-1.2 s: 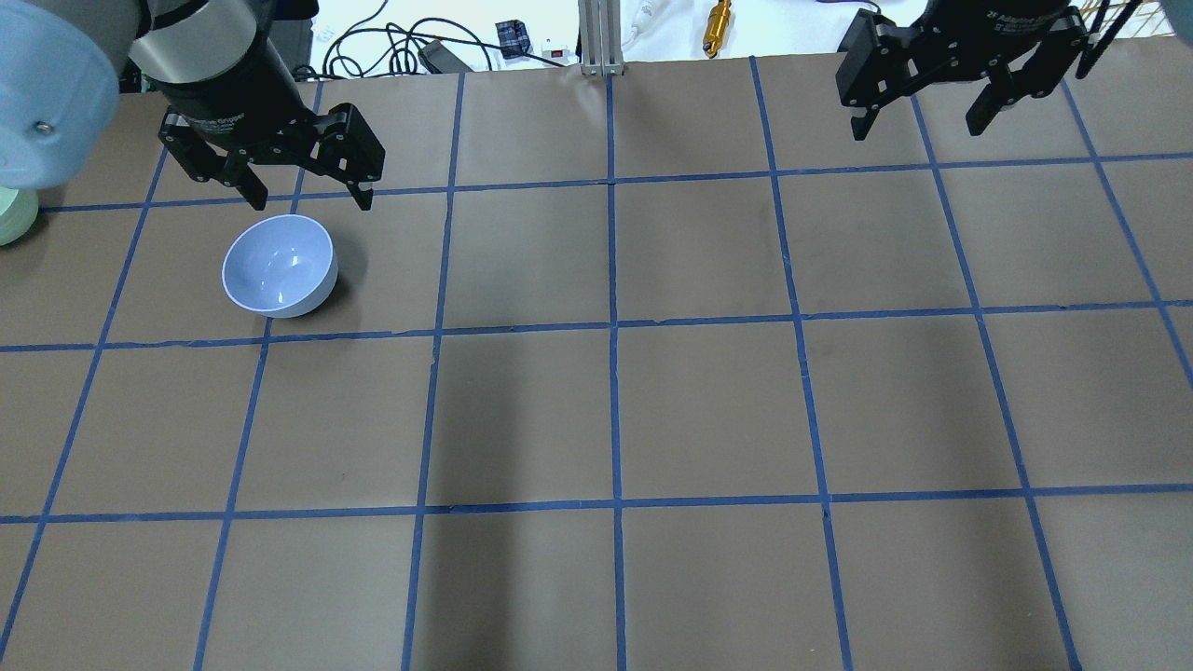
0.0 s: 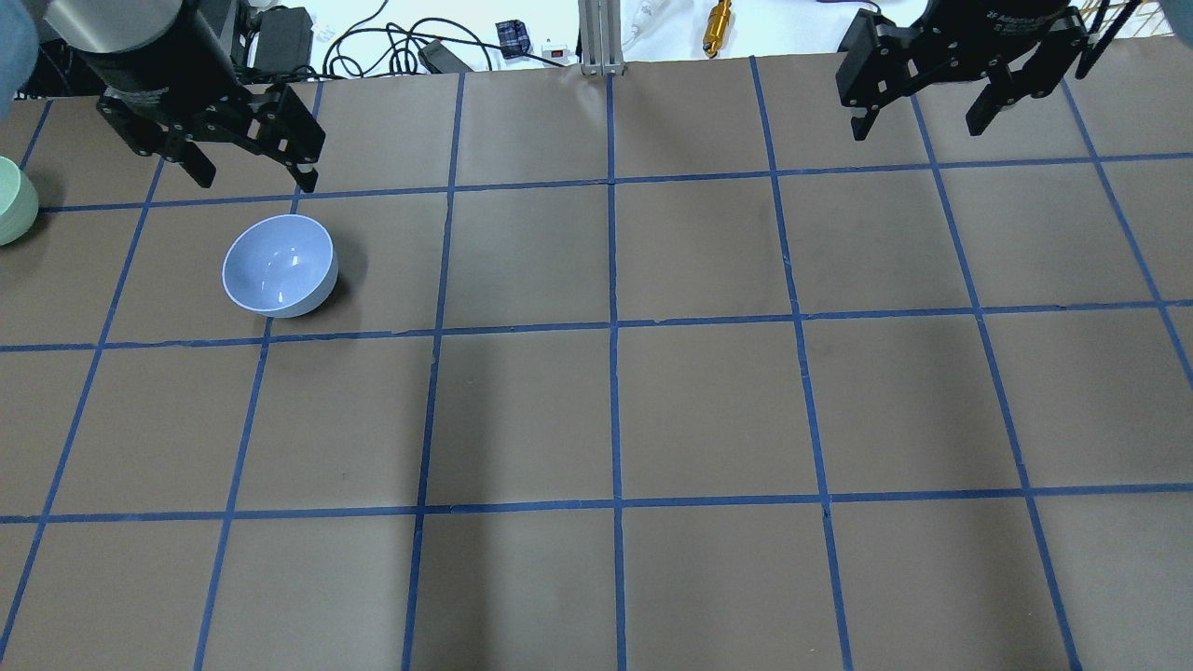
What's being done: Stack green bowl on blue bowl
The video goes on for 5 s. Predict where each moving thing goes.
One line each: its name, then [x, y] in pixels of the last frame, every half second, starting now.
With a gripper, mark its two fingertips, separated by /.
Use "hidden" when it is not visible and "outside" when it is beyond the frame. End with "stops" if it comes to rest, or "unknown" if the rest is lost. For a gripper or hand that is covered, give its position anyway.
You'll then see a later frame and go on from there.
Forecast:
robot's left gripper: [215, 182]/[308, 186] [37, 182]/[109, 205] outside outside outside outside outside outside outside outside outside

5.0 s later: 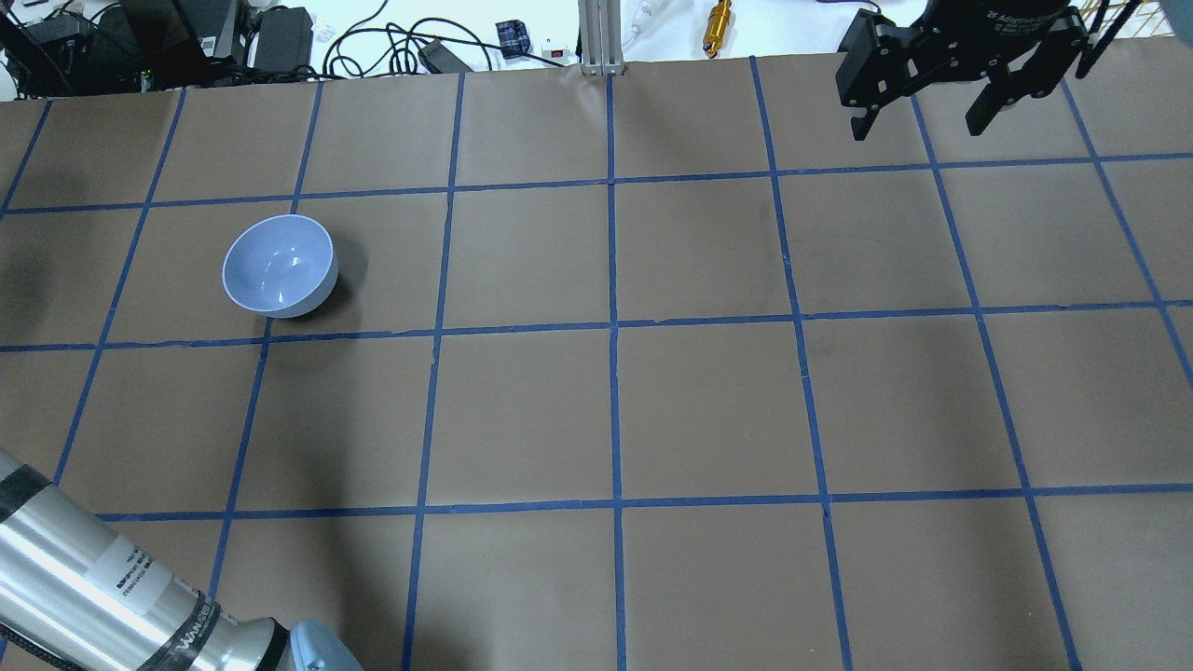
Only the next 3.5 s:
green bowl: hidden [54, 174] [182, 201] [260, 229] [270, 245] [279, 261] stops
robot's left gripper: outside [26, 227]/[25, 230] [177, 256]/[176, 260] [255, 287]/[255, 290] [264, 288]/[262, 303] [233, 225]/[236, 290] [172, 177]/[196, 240] [221, 178]/[290, 211]

